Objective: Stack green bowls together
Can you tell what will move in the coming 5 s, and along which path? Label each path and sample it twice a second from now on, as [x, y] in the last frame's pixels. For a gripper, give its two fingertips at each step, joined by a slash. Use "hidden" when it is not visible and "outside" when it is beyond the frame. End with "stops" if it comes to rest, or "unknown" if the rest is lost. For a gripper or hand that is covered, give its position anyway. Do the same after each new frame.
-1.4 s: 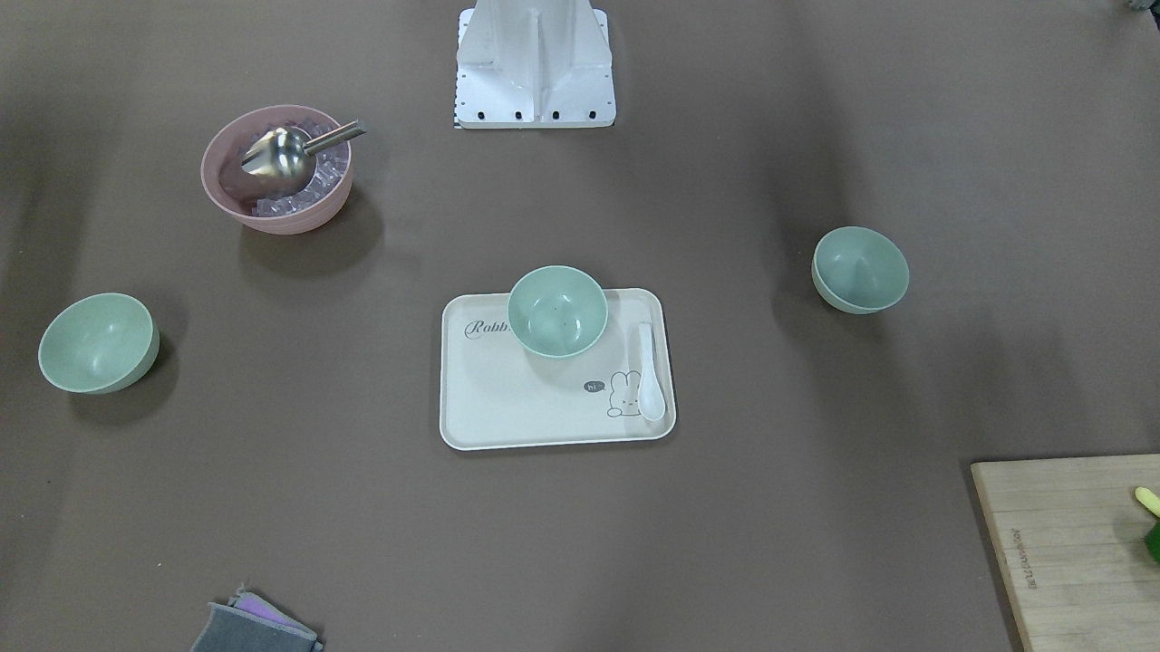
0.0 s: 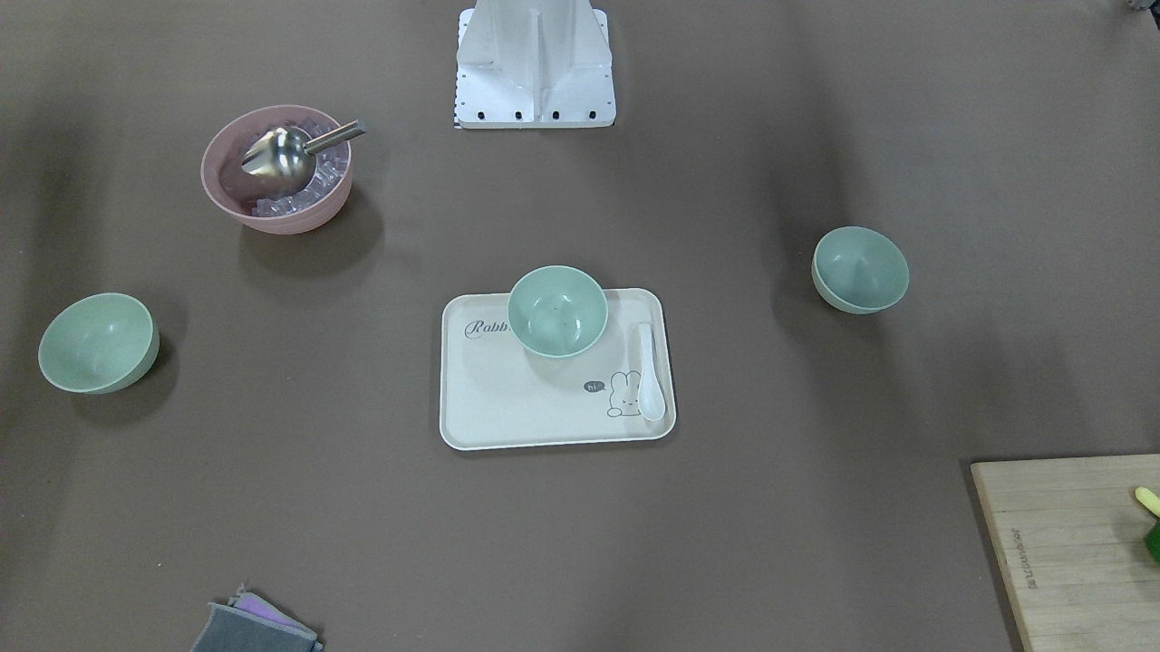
robot's left gripper: outside outside outside outside outside/[1110, 232] [1081, 286]/[1021, 271] [983, 297]/[927, 287] [933, 293]/[887, 284] [914, 290]/[884, 283] [905, 290]/[883, 285] [898, 290]/[890, 288]
robot's right gripper: outside outside outside outside [65, 292]/outside [97, 309]/[22, 314] [78, 310]/outside [59, 302]/outside [50, 300]/outside stops

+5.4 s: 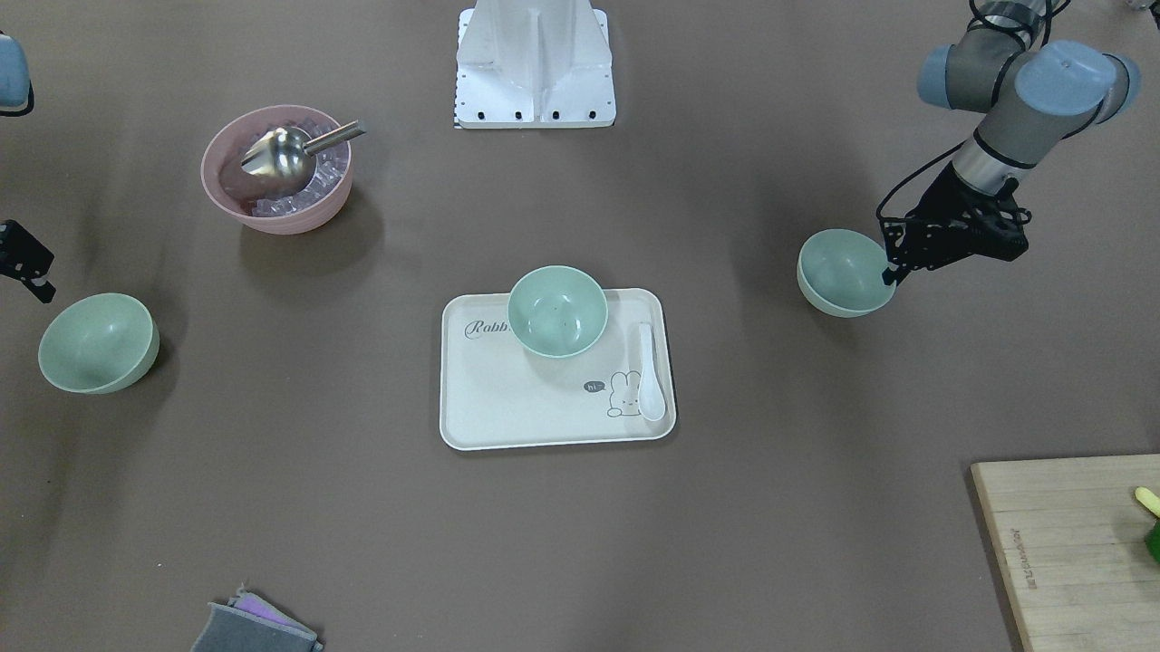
mint green bowl: [846, 273] [751, 264] [655, 254] [610, 265] [583, 283] [556, 300] stops
robot's left gripper: [889, 283]/[886, 282] [859, 268]/[856, 268] [720, 263]/[718, 263] [630, 255]/[627, 255] [605, 284]/[602, 284] [604, 300]/[601, 300] stops

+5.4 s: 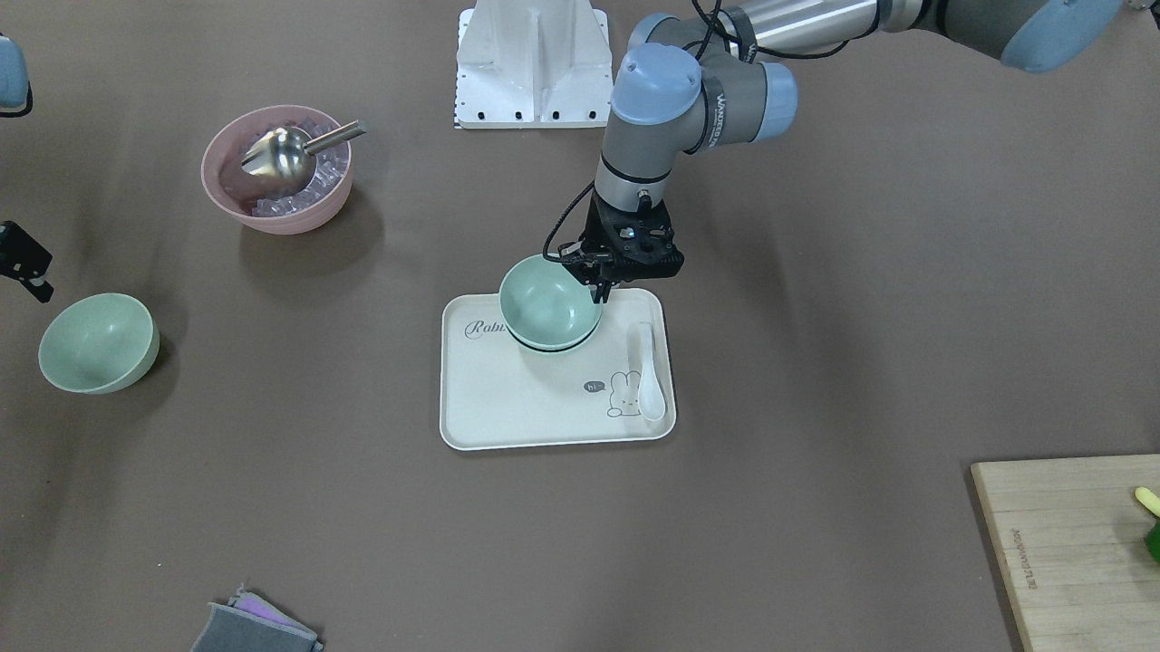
robot's left gripper: [601, 300]/[598, 300] [602, 302]/[599, 302] [601, 302]/[598, 302] [605, 302]/[585, 303] [643, 290]/[579, 290] [819, 277]/[754, 269] [1074, 256]/[1022, 251] [1147, 242]/[1095, 240] stops
robot's right gripper: [45, 298]/outside [46, 298]/outside [46, 298]/outside [46, 299]/outside [45, 301]/outside [32, 310]/outside [35, 331]/outside [45, 346]/outside [63, 349]/[8, 355] [68, 349]/[17, 354] [67, 349]/[33, 353]

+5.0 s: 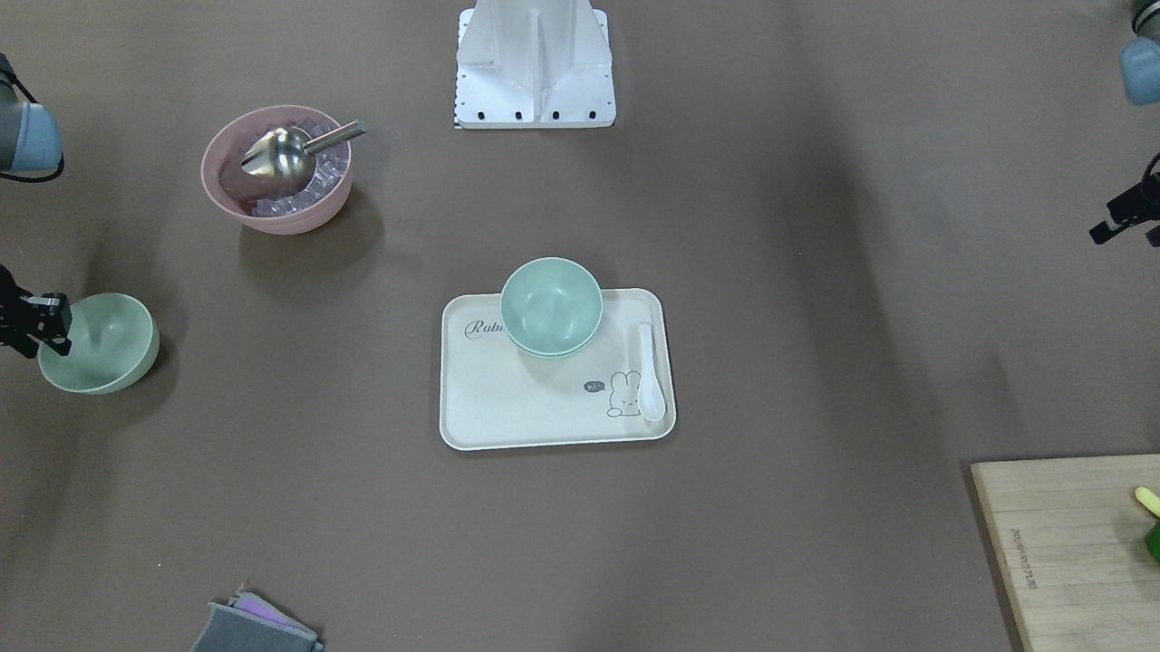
mint green bowl: [98, 344] [104, 342] [141, 340] [248, 338] [347, 332] [426, 317] [505, 302] [548, 295] stops
robot's right gripper: [67, 349]/[31, 353] [65, 348]/[41, 350] [67, 350]/[63, 351] [137, 357]/[133, 358] [334, 333]/[330, 333] [446, 305]/[442, 305] [491, 290]/[488, 289] [502, 280]/[499, 279] [502, 288]/[499, 287] stops

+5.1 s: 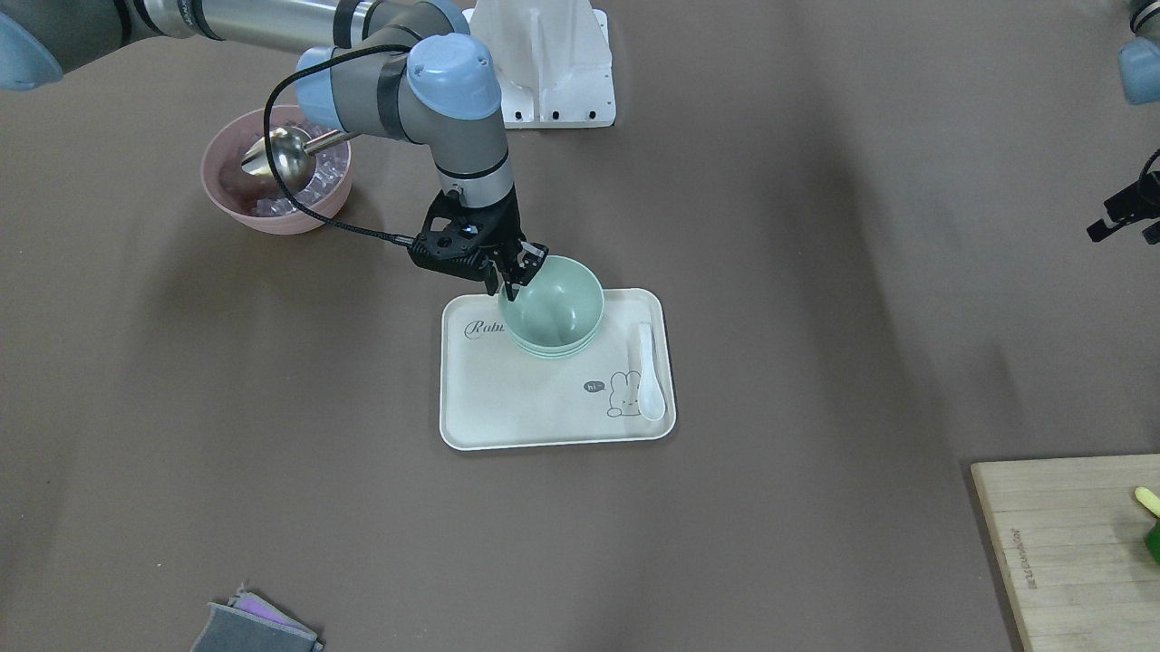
robot's left gripper: [1145, 240]/[1093, 237] [1145, 240]/[1094, 237] [1131, 239]/[1079, 235] outside/[1115, 201] outside outside outside outside outside stops
robot's right gripper: [507, 296]/[495, 293] [521, 298]/[460, 289] [425, 333]/[354, 328] [262, 334]/[181, 338] [39, 311]/outside outside outside outside outside outside outside

